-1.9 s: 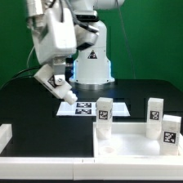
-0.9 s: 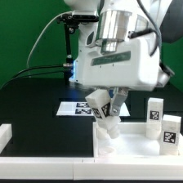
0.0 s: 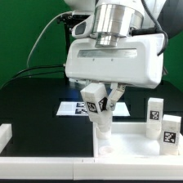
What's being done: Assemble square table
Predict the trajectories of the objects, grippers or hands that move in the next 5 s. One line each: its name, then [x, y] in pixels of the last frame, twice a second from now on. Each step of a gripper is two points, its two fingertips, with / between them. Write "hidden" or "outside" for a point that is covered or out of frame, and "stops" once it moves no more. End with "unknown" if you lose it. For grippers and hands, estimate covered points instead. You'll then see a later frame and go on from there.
white table leg: [98, 106] [105, 109] [115, 116] [120, 122] [114, 123] [112, 126] [110, 128] [111, 130] stops
gripper: [94, 107]/[105, 109] [96, 111]/[109, 114] [112, 114]/[126, 117] [117, 122]/[131, 124] [104, 120]/[118, 123] [105, 128]/[119, 132] [105, 129]/[119, 133] [97, 127]/[127, 135] [92, 112]/[125, 121] [82, 96]/[115, 104] [78, 97]/[108, 104]

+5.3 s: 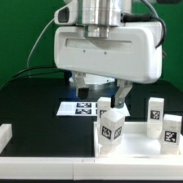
white table leg: [112, 130] [112, 130] [112, 130] [112, 130] [109, 130] [108, 130] [106, 130] [110, 130] [110, 130] [107, 130] [105, 131]
gripper: [85, 98]/[114, 105] [84, 100]/[112, 110] [88, 103]/[117, 113] [93, 109]/[120, 121] [94, 113]/[114, 122] [99, 114]/[104, 120] [100, 114]/[96, 118] [110, 113]/[102, 117] [112, 111]/[119, 122] [111, 113]/[136, 123] [111, 112]/[140, 121]

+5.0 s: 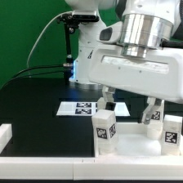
white table leg: [105, 131] [105, 131] [105, 131] [105, 131] [105, 131] [104, 131] [106, 130] [109, 130] [109, 129] [109, 129] [112, 130]
gripper: [111, 112]/[140, 121] [87, 98]/[115, 103] [87, 99]/[114, 104] [92, 106]/[118, 107] [92, 120]/[117, 126] [96, 122]/[106, 125] [102, 121]/[102, 125] [111, 121]/[106, 124] [106, 119]/[114, 126] [98, 119]/[120, 125] [105, 120]/[132, 123]

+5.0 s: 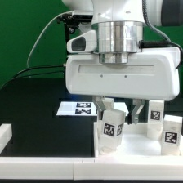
white table leg: [112, 130] [107, 131] [107, 130] [109, 130] [109, 130] [109, 130] [107, 131] [108, 132] stops
gripper: [105, 120]/[132, 123] [104, 121]/[114, 124] [113, 122]/[112, 126] [104, 120]/[112, 128] [92, 118]/[117, 124] [88, 119]/[122, 122] [97, 120]/[111, 122] [108, 121]/[111, 125] [105, 120]/[110, 126] [95, 118]/[119, 124] [98, 120]/[128, 123]

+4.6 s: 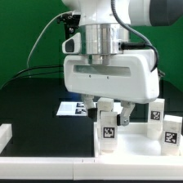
gripper: [93, 118]/[121, 124] [99, 120]/[127, 123] [106, 121]/[117, 124] [114, 122]/[113, 126] [104, 120]/[120, 126] [93, 121]/[124, 126] [99, 124]/[120, 126] [106, 123]/[112, 127] [108, 123]/[108, 127] [98, 121]/[118, 128] [91, 125]/[127, 126]

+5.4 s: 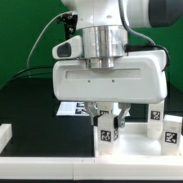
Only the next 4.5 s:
gripper: [96, 125]/[119, 127] [102, 124]/[107, 128] [104, 123]/[104, 128] [102, 121]/[125, 127] [94, 125]/[129, 126] [102, 126]/[119, 127] [109, 125]/[116, 129] [115, 126]/[113, 131] [117, 126]/[110, 131] [122, 102]/[109, 108]

